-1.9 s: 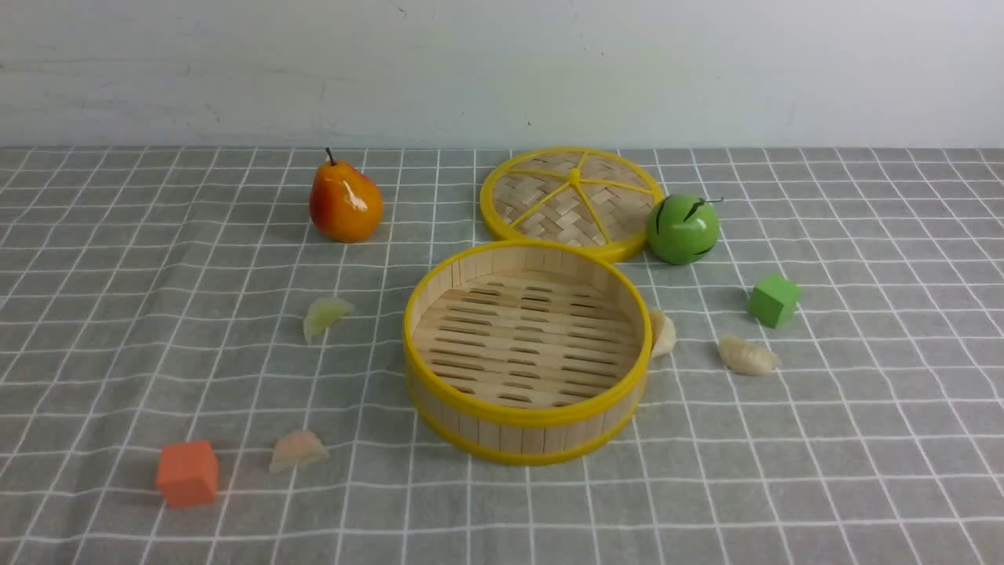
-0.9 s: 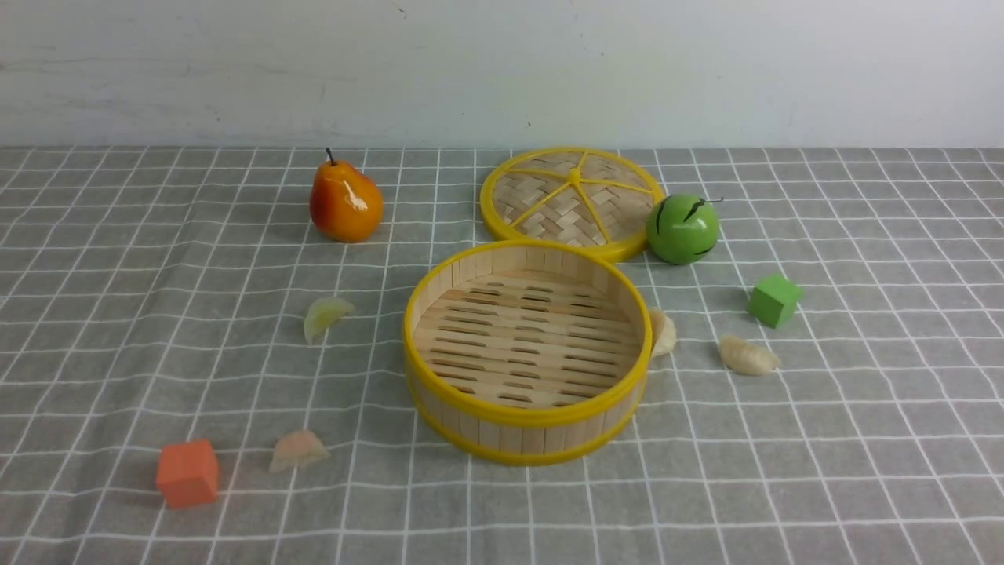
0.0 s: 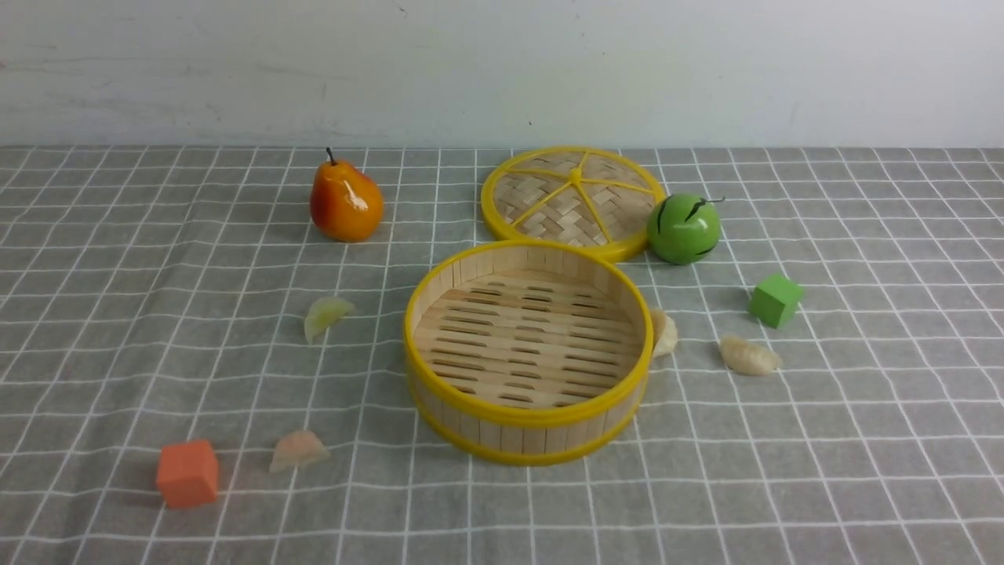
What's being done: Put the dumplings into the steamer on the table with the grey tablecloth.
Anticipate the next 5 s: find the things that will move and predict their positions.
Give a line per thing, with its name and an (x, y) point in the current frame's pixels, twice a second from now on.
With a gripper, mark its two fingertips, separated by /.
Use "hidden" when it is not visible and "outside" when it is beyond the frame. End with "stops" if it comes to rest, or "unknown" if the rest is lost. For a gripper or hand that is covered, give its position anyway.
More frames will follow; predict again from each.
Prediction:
green dumpling: (326, 317) (326, 317) (326, 317) (365, 278) (403, 240) (445, 268) (471, 311) stops
pink dumpling: (298, 450) (298, 450) (298, 450) (298, 450) (298, 450) (298, 450) (298, 450) (300, 452) (341, 415) (438, 319) (446, 353)
robot's left gripper: outside outside (239, 293)/(241, 293) (309, 279)/(353, 296) (319, 246)/(340, 247) (452, 289)/(484, 289) (372, 243)/(445, 257) (292, 406)/(351, 441) (297, 444)/(316, 452) (430, 309)/(452, 306) (431, 361)/(484, 357)
robot's right gripper: outside outside (838, 419)/(839, 418) (815, 432)/(817, 431) (808, 431)/(811, 430) (791, 450)/(796, 448) (792, 462)/(797, 459) (778, 467)/(784, 465) (773, 472)/(780, 469) (756, 465)/(765, 462) (755, 467)/(767, 462)

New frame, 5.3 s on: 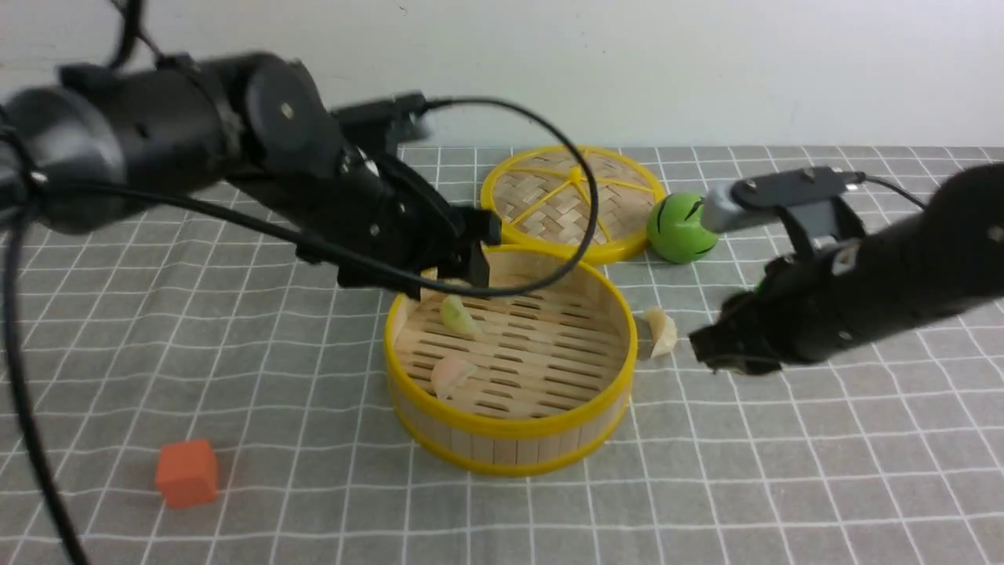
white dumpling: (659, 331) (659, 331) (626, 329) (571, 324) (516, 320) stops
white dumpling: hidden (748, 356) (748, 356) (748, 356) (748, 356) (679, 361) (609, 366) (540, 370) (530, 378) stops
robot's left gripper: (424, 282)/(486, 277) (271, 185)/(296, 186) outside/(16, 385) (88, 458)/(108, 461) (90, 456)/(112, 459) (96, 446)/(120, 450) (100, 438)/(126, 442) (105, 432)/(133, 436) (108, 441)/(138, 444) stops
robot's right gripper: (702, 357)/(727, 350) (650, 317)/(677, 314) (670, 283)/(688, 280) (515, 319)/(531, 311) (546, 258)/(594, 224) (732, 370)/(773, 355) (696, 301)/(712, 298) (522, 372)/(542, 354) (601, 107)/(636, 86) (955, 37)/(955, 37) (884, 486)/(885, 485)

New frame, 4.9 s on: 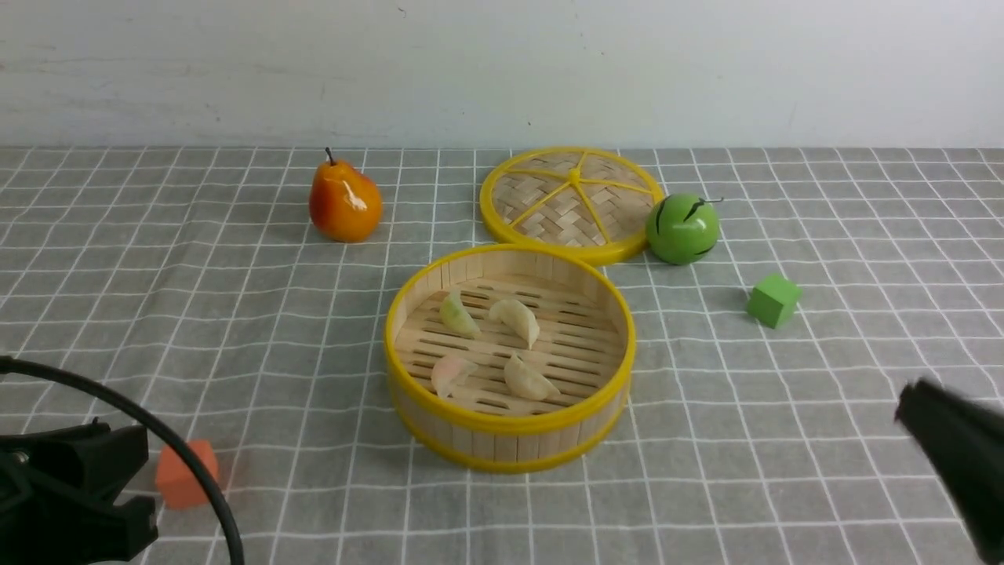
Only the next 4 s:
robot's left gripper: (106, 441)/(139, 445) (104, 442)/(140, 445) (102, 443)/(140, 447) (101, 445)/(142, 449) (81, 489)/(123, 495) outside outside stops
robot's right gripper: (907, 402)/(908, 401) outside outside outside outside stops

